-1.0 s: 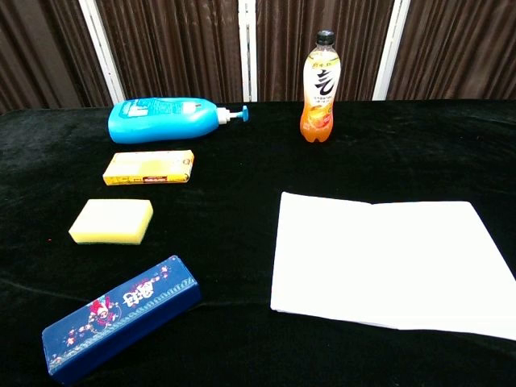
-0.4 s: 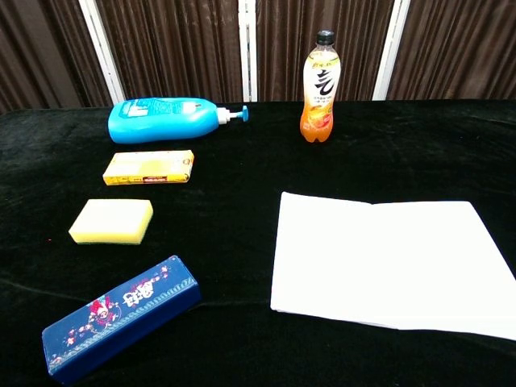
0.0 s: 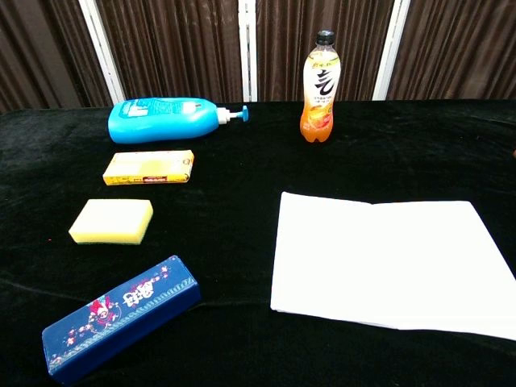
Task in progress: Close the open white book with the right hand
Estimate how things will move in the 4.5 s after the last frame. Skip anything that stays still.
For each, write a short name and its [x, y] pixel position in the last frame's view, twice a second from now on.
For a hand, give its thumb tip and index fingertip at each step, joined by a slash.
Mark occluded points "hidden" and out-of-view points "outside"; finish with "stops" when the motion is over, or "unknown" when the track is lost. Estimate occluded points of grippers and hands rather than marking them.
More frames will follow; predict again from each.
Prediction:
white book: [389, 264] [389, 264] [389, 264] [389, 264] [390, 260] [411, 224] [440, 195] [468, 191] [471, 211] [471, 211]
five-fingered robot hand: outside [439, 332]/[388, 212] [371, 327]/[337, 222] [336, 330]/[310, 232] [329, 320]/[310, 227] [347, 260]/[333, 190] [410, 210]/[414, 150] [467, 186]/[484, 133] outside outside

